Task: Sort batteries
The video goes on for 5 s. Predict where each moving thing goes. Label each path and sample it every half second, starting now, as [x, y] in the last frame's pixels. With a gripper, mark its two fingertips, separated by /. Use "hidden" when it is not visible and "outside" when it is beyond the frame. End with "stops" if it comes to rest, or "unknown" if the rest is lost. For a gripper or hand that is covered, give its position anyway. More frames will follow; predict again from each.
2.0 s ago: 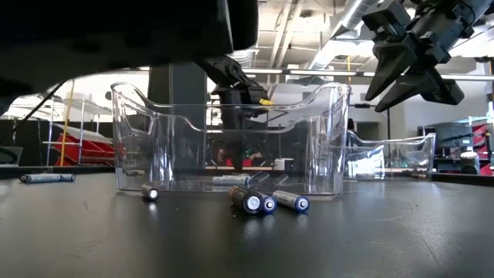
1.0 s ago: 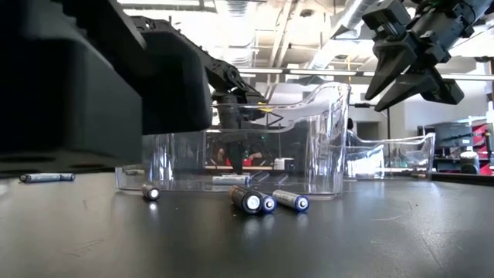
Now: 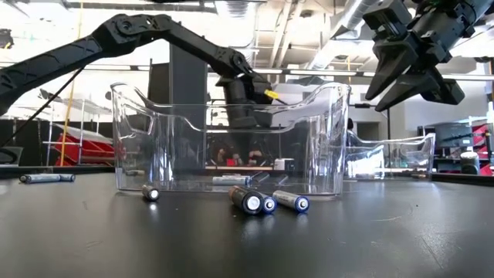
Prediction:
silver and blue battery: [245, 163] [254, 137] [262, 110] [265, 99] [253, 131] [239, 162] [237, 175] [239, 178] stops
left gripper: [246, 164]/[244, 162] [255, 138]/[252, 136] [263, 112]/[261, 110] [266, 101]/[264, 99] [254, 131]/[251, 129] [240, 162]/[238, 160] [238, 161]/[238, 158] [265, 117]/[266, 114] [287, 87]/[290, 85] [271, 97]/[273, 95] [251, 122]/[254, 120]
right gripper: [367, 99]/[377, 110] [375, 99]/[384, 110] [384, 98]/[391, 110] [398, 97]/[403, 109] [409, 94]/[413, 108] [411, 93]/[415, 107] [413, 93]/[416, 107] [415, 91]/[419, 106] [414, 92]/[419, 106] [398, 94]/[406, 108] [386, 98]/[395, 111]

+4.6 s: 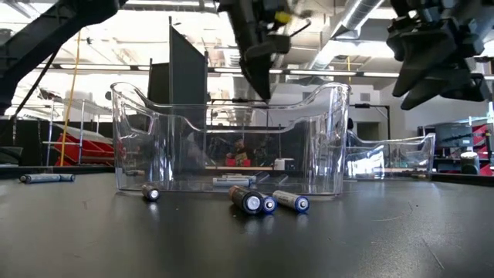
left gripper: [266, 100]/[269, 98] [247, 127]/[250, 125] [232, 150]/[235, 148] [233, 159]/[238, 158] [233, 169]/[238, 168] [232, 172]/[237, 171] [233, 172]/[238, 171] [236, 172]/[240, 171] stops
right gripper: [394, 95]/[402, 109] [384, 98]/[393, 111] [376, 101]/[384, 112] [376, 102]/[384, 112] [380, 99]/[385, 110] [379, 99]/[385, 110] [377, 98]/[383, 109] [374, 95]/[381, 107] stops

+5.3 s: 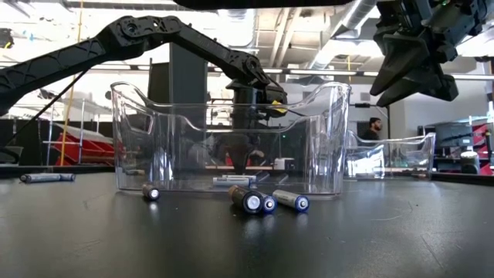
black and copper battery: [240, 174] [240, 174] [240, 174] [240, 174] [240, 174] [240, 174] [240, 174] [242, 172] [252, 162] [263, 152] [291, 121]
left gripper: [239, 175]/[241, 173] [242, 175]/[244, 173] [253, 170]/[255, 169] [264, 166]/[266, 164] [266, 163]/[268, 162] [251, 166]/[255, 165] [239, 174]/[242, 173] [241, 173]/[244, 171] [252, 163]/[254, 161] [262, 153]/[264, 151] [289, 122]/[292, 120]
right gripper: [371, 94]/[378, 106] [371, 94]/[378, 106] [392, 99]/[400, 111] [413, 104]/[422, 115] [419, 105]/[428, 117] [406, 102]/[414, 114] [405, 100]/[413, 113] [405, 100]/[413, 112] [403, 101]/[411, 113] stops

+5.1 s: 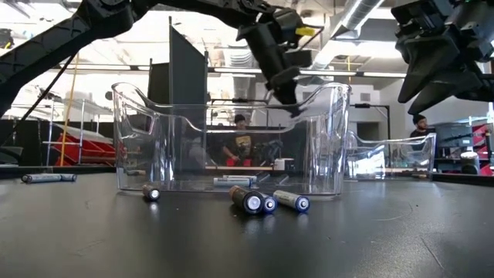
black and copper battery: [297, 114] [330, 83] [340, 109] [338, 120] [338, 154] [340, 175] stops
left gripper: [296, 115]/[298, 113] [329, 86]/[331, 84] [339, 110]/[340, 107] [337, 120]/[339, 118] [337, 124]/[335, 122] [338, 125]/[333, 122] [339, 112]/[335, 110] [314, 76]/[313, 74] [258, 52]/[260, 48] [229, 78]/[231, 74] [224, 103]/[227, 100]
right gripper: [400, 102]/[410, 114] [402, 101]/[414, 113] [410, 98]/[421, 111] [410, 100]/[422, 112] [411, 100]/[423, 113] [411, 100]/[423, 113] [411, 100]/[423, 113] [409, 100]/[419, 112] [406, 99]/[414, 111] [409, 97]/[416, 109] [417, 93]/[422, 107]

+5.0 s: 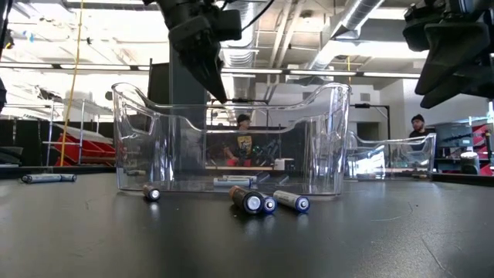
clear plastic bin: [230, 144] [230, 144] [229, 144] [231, 145] [245, 146] [240, 145] [211, 145] [214, 146] stops
silver and blue battery: [239, 178] [239, 178] [238, 178] [240, 179] [258, 180] [270, 175] [239, 176] [242, 176] [244, 176] stops
left gripper: [224, 103]/[227, 100] [215, 121]/[219, 118] [206, 143]/[212, 139] [214, 166]/[217, 162] [217, 161]/[220, 159] [201, 155]/[204, 154] [174, 157]/[177, 157] [173, 156]/[178, 156] [165, 155]/[181, 156] [174, 131]/[193, 132] [196, 94]/[211, 93]
right gripper: [417, 93]/[422, 107] [416, 94]/[421, 107] [416, 94]/[421, 107] [416, 95]/[421, 108] [418, 97]/[423, 110] [420, 97]/[424, 110] [424, 98]/[427, 110] [426, 103]/[430, 115] [428, 107]/[432, 118] [421, 109]/[427, 120] [410, 113]/[418, 122]

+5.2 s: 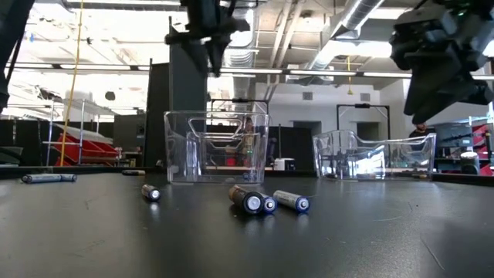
clear plastic bin: [374, 158] [374, 158] [374, 158] [374, 158] [374, 158] [374, 158] [374, 158] [374, 158] [358, 156] [344, 153] [341, 151]
black and copper battery: [332, 175] [332, 175] [332, 175] [332, 175] [332, 175] [332, 175] [332, 175] [332, 175] [336, 176] [344, 176] [349, 176]
left gripper: [205, 79]/[218, 77] [221, 79]/[229, 74] [192, 89]/[197, 84] [174, 92]/[180, 87] [172, 93]/[178, 87] [170, 94]/[174, 90] [167, 96]/[172, 93] [168, 97]/[172, 93] [169, 96]/[174, 92] stops
right gripper: [405, 114]/[415, 124] [355, 88]/[363, 97] [343, 60]/[346, 70] [374, 79]/[379, 81] [389, 90]/[411, 89] [383, 114]/[408, 113] [379, 139]/[401, 141] [385, 154]/[398, 157] [387, 158]/[393, 159] [379, 155]/[382, 156] [370, 152]/[374, 153]

